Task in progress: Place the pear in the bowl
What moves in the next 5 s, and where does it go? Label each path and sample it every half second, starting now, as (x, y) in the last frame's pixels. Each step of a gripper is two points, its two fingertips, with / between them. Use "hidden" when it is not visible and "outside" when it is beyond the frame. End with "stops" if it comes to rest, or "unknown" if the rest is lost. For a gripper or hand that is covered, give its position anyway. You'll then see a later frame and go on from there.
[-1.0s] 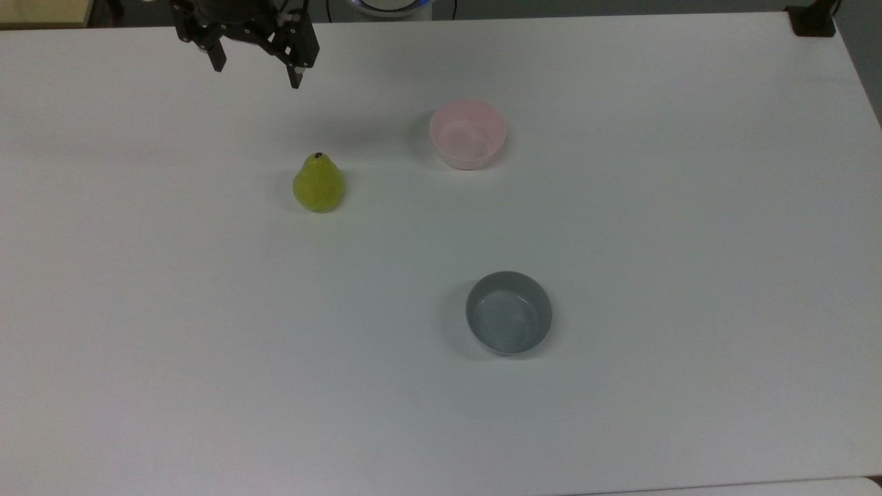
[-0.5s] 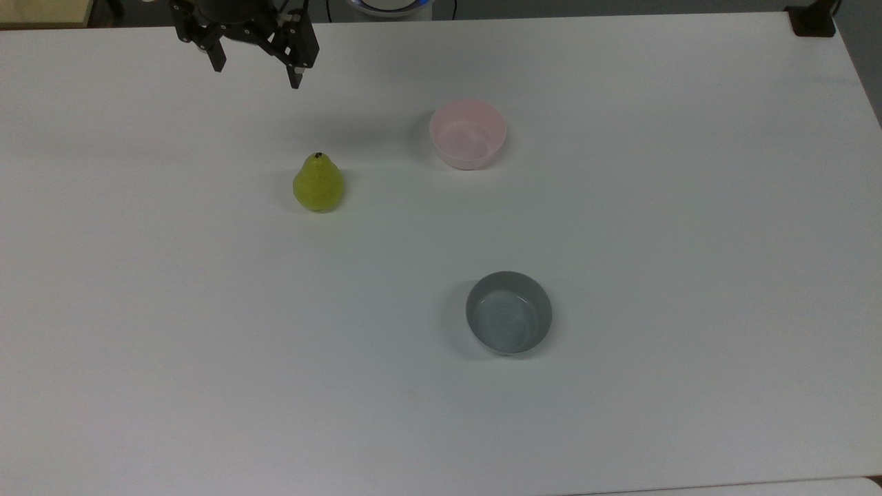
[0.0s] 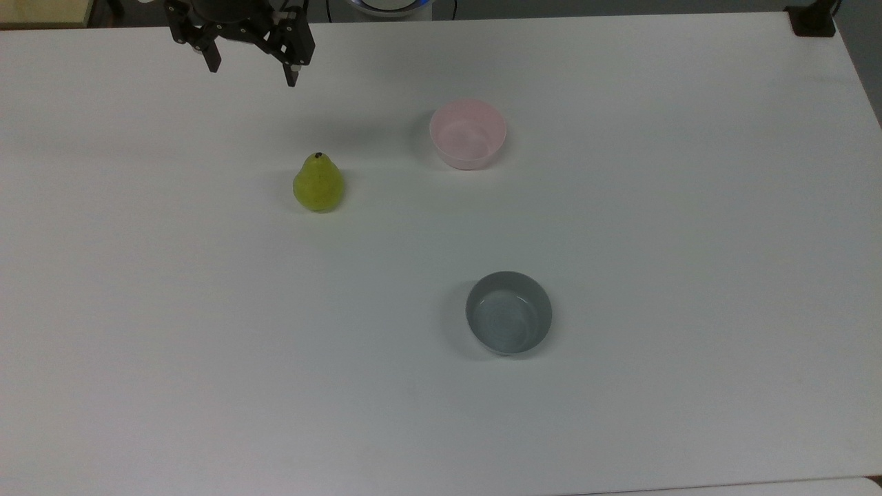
green pear: (318, 183) (318, 183) (318, 183) (318, 183) (318, 183) (318, 183) (317, 187) (317, 191) (316, 192) (306, 165) (325, 139)
gripper: (221, 72)/(291, 84) (221, 72)/(291, 81) (256, 70)/(325, 71) (274, 108)/(339, 104) (278, 144)/(339, 139) (287, 174)/(345, 168) (291, 185)/(347, 179) (297, 189)/(341, 184) (297, 189)/(340, 184) (283, 166)/(330, 162) (298, 141)/(346, 135)

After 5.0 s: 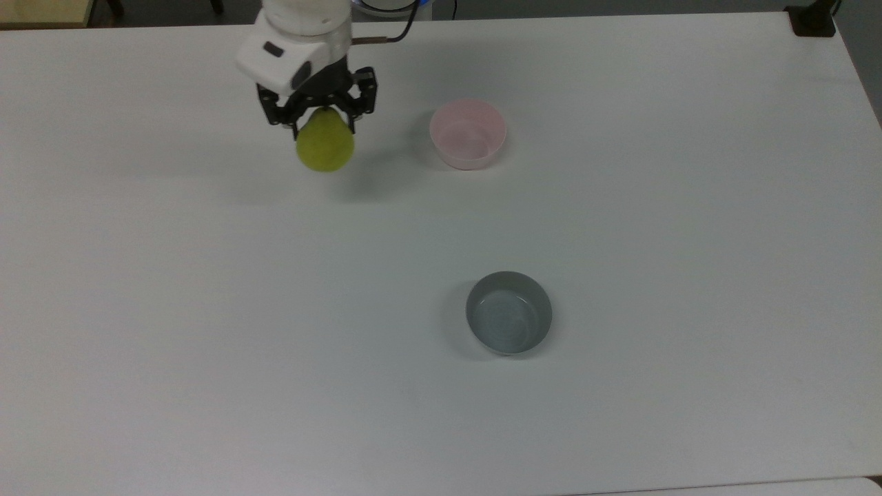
green pear: (325, 139) (398, 116) (464, 98) (476, 97) (469, 110) (466, 126) stops
gripper: (299, 141)/(347, 134) (375, 117)/(420, 104) (439, 102)/(479, 84) (450, 102)/(487, 83) (445, 114)/(480, 96) (444, 130)/(479, 113) (440, 131)/(485, 109) (443, 115)/(493, 93) (415, 73)/(477, 56) (282, 64)/(354, 64) (232, 64)/(303, 71)

